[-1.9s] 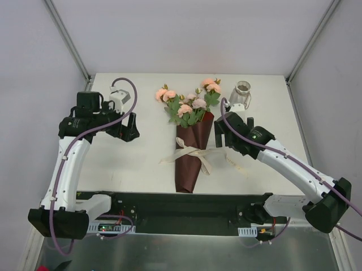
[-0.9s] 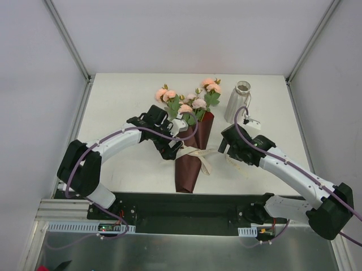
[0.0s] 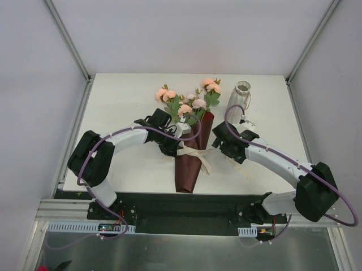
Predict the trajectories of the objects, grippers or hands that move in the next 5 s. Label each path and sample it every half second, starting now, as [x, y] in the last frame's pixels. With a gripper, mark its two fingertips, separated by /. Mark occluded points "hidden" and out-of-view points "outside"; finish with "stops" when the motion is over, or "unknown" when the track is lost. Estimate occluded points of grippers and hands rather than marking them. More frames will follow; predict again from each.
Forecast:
cream ribbon: [198, 155] [198, 155] [195, 152] [185, 145] [188, 150] [192, 155] stops
dark red wrapping paper: [191, 151] [191, 151] [191, 151] [191, 151] [191, 151] [191, 151] [191, 151] [192, 150] [188, 142] [186, 141] [184, 149]
pale pink flower stem: [193, 123] [193, 123] [193, 123] [193, 123] [193, 123] [193, 123] [193, 123] [193, 121] [191, 114] stops
peach flower stem: [174, 122] [174, 122] [174, 122] [174, 122] [174, 122] [174, 122] [174, 122] [174, 121] [172, 112] stops
short peach flower stem: [184, 132] [184, 132] [184, 132] [184, 132] [184, 132] [184, 132] [184, 132] [184, 131] [181, 122] stops
robot's left gripper: [177, 156]/[177, 156] [177, 154]/[177, 154] [167, 144]/[167, 144] [108, 123]/[108, 123] [96, 129]/[115, 132] [103, 135]/[121, 137] [104, 136]/[121, 138] [104, 137]/[122, 139] [104, 137]/[122, 139] [105, 134]/[122, 136] [95, 118]/[115, 122]
robot's right gripper: [219, 146]/[235, 156] [211, 149]/[221, 158] [224, 145]/[224, 145] [265, 140]/[265, 140] [220, 141]/[242, 140] [180, 181]/[189, 164] [175, 186]/[182, 168] [178, 180]/[183, 163] [175, 160]/[187, 146] [190, 149]/[213, 144] [209, 106]/[234, 112]

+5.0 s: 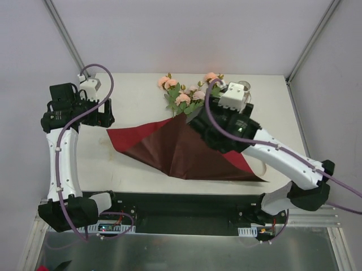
dark red wrapping paper: [184, 150] [186, 148] [186, 148] [186, 148] [186, 148] [187, 149] [190, 151] [190, 156] [186, 167] [183, 174] [183, 174]
robot's left gripper: [94, 116]/[114, 119] [147, 119]/[159, 125] [156, 117]/[166, 121] [159, 120]/[164, 123] [163, 122]/[163, 122] [167, 123]/[167, 123] [164, 168]/[164, 168] [160, 178]/[150, 198] [162, 155]/[152, 182] [139, 114]/[148, 121] [123, 130]/[138, 135]
robot's right gripper: [215, 106]/[240, 112] [218, 108]/[240, 110] [222, 105]/[245, 106] [218, 106]/[240, 106] [220, 105]/[241, 106] [218, 104]/[238, 105] [211, 111]/[229, 110] [200, 150]/[215, 146] [194, 171]/[209, 163] [192, 111]/[200, 111] [187, 117]/[193, 117]

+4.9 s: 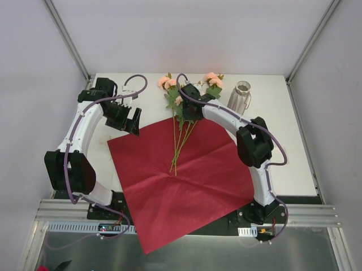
pale pink flower stem: [191, 114] [191, 114] [193, 114] [201, 68] [216, 46] [238, 42] [259, 38] [255, 57] [252, 63] stops
robot's left gripper: [124, 130]/[139, 135] [119, 133]/[135, 138] [116, 133]/[133, 140] stops
robot's right gripper: [187, 118]/[194, 118] [189, 121]/[195, 122] [193, 122]/[193, 122] [195, 91]/[195, 91] [221, 37]/[221, 37] [264, 22]/[264, 22] [259, 43]/[260, 43] [246, 61]/[263, 65] [196, 81]/[216, 81] [189, 114]/[204, 114] [197, 118]/[206, 119]

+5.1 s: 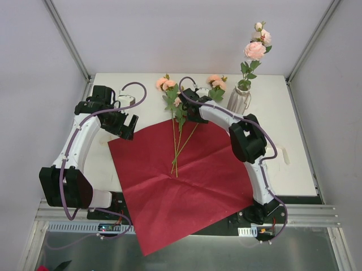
peach flower stem: [205, 109] [205, 109] [201, 109] [196, 64] [220, 19] [260, 9] [267, 8] [250, 36] [245, 46] [249, 46] [249, 46]
robot's left gripper: [117, 131]/[133, 138] [116, 131]/[132, 139] [116, 131]/[132, 139] [116, 130]/[132, 139] [116, 130]/[132, 139] [116, 125]/[132, 133] [117, 124]/[132, 133] [116, 124]/[132, 132] [115, 122]/[132, 131] [112, 122]/[129, 131] [111, 124]/[128, 132]
robot's right gripper: [195, 119]/[205, 121] [194, 122]/[201, 123] [198, 123]/[198, 123] [196, 83]/[196, 83] [226, 29]/[226, 29] [261, 16]/[261, 16] [264, 24]/[264, 24] [249, 45]/[257, 46] [219, 61]/[230, 61] [167, 87]/[176, 84] [167, 123]/[174, 121]

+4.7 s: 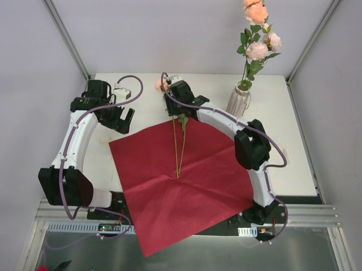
peach flower stem: [171, 113] [171, 113] [169, 113] [167, 113] [212, 28] [267, 15] [268, 24] [257, 45] [253, 52] stops
robot's right gripper: [168, 110]/[176, 108] [168, 126]/[175, 124] [173, 130]/[174, 130] [172, 126]/[172, 126] [202, 37]/[202, 37] [268, 18]/[268, 18] [264, 34]/[264, 34] [246, 58]/[256, 58] [197, 79]/[213, 76] [181, 116]/[192, 111] [183, 125]/[192, 121]

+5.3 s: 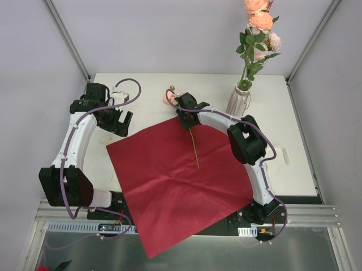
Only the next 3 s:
short peach flower stem: [183, 117] [182, 79] [208, 43] [264, 20] [262, 39] [260, 58] [259, 73]
robot's right gripper: [185, 127]/[189, 126] [186, 122]/[186, 122] [226, 34]/[226, 34] [260, 34]/[260, 34] [270, 38]/[270, 38] [243, 63]/[261, 64] [246, 85]/[270, 90]

